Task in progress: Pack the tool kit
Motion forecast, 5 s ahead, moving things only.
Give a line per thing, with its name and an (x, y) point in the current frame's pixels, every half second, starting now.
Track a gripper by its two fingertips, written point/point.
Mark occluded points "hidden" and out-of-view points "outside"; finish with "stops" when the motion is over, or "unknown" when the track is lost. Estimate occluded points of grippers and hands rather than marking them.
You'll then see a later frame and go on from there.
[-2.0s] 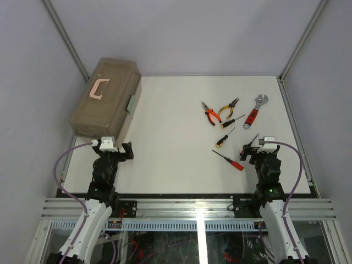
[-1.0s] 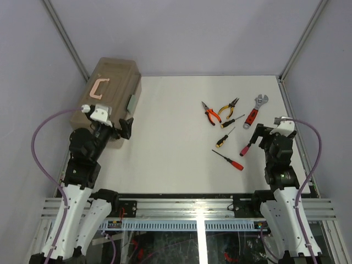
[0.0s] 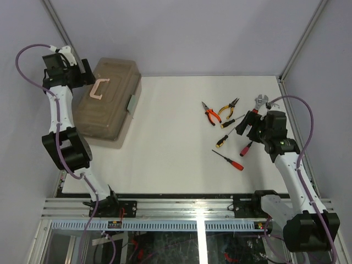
translucent brown toolbox: (108, 102) (108, 102) (115, 104) (124, 107) (131, 108) (134, 109) stops
robot's left gripper: (74, 82)/(93, 78) (81, 87)/(97, 84) (91, 90)/(106, 89) (105, 95)/(120, 96) (110, 96)/(124, 98) (114, 96)/(128, 99) stops
robot's right gripper: (237, 128)/(253, 134) (235, 135)/(250, 142) (228, 128)/(243, 134) (198, 106)/(210, 111) (173, 100)/(179, 107) (160, 100)/(166, 107) (158, 106)/(163, 114) (157, 103)/(160, 112) (158, 107)/(160, 115) stops

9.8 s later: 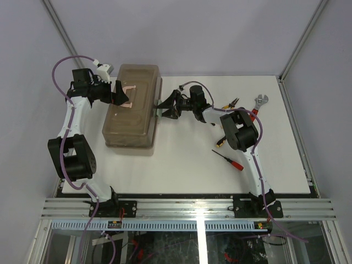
robot's right gripper: (157, 108)/(160, 115) (156, 110)/(159, 119) (156, 109)/(158, 118) (157, 109)/(158, 118) (156, 108)/(159, 117) (161, 110)/(168, 118) (169, 107)/(176, 115) (164, 105)/(170, 114) (161, 103)/(166, 111) (161, 107)/(166, 115) (160, 105)/(164, 114)

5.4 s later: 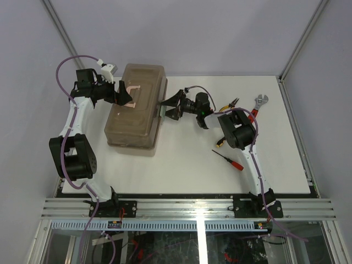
translucent brown toolbox: (137, 109) (137, 109) (138, 110) (139, 110) (140, 111) (140, 111) (140, 111) (140, 111) (140, 111) (143, 112) (149, 113)
robot's left gripper: (119, 97)/(132, 101) (118, 97)/(132, 101) (119, 97)/(132, 101) (121, 97)/(134, 102) (122, 98)/(135, 102) (123, 98)/(136, 102) (123, 98)/(136, 102) (123, 98)/(136, 102) (123, 97)/(136, 102) (122, 97)/(137, 102) (132, 102)/(147, 107)
robot's right gripper: (161, 103)/(162, 113) (162, 102)/(161, 112) (163, 102)/(162, 112) (163, 105)/(164, 114) (163, 108)/(167, 117) (163, 108)/(165, 117) (165, 107)/(164, 117) (164, 109)/(165, 119) (167, 111)/(174, 120) (177, 107)/(186, 114) (174, 99)/(183, 105)

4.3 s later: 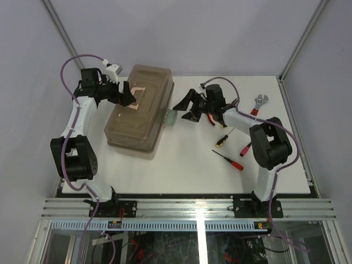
translucent brown toolbox: (140, 111) (147, 112) (153, 114) (155, 114) (154, 114) (153, 114) (154, 113) (151, 110) stops
robot's left gripper: (121, 96)/(135, 101) (128, 101)/(143, 105) (131, 102)/(146, 106) (119, 77)/(138, 80) (102, 120)/(119, 116) (111, 128)/(127, 125) (117, 129)/(132, 127) stops
robot's right gripper: (174, 108)/(182, 116) (176, 104)/(185, 111) (178, 99)/(187, 106) (182, 105)/(191, 111) (181, 101)/(192, 107) (176, 99)/(187, 104) (173, 97)/(184, 103) (164, 89)/(172, 94) (161, 89)/(168, 95) (162, 93)/(171, 99) (160, 93)/(168, 100)

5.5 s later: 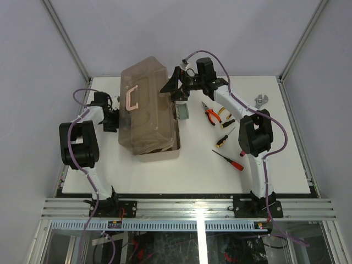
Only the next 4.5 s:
robot's left gripper: (117, 131)/(132, 128) (114, 126)/(129, 123) (105, 117)/(121, 113) (99, 105)/(116, 102) (95, 90)/(112, 87) (97, 79)/(113, 75) (106, 95)/(119, 89) (98, 102)/(111, 95) (89, 109)/(101, 99) (88, 106)/(100, 97)
robot's right gripper: (160, 92)/(168, 99) (159, 92)/(167, 99) (157, 92)/(167, 99) (157, 90)/(166, 97) (153, 86)/(162, 92) (146, 83)/(155, 89) (139, 83)/(146, 90) (134, 86)/(140, 92) (131, 88)/(136, 94) (125, 98)/(129, 103)

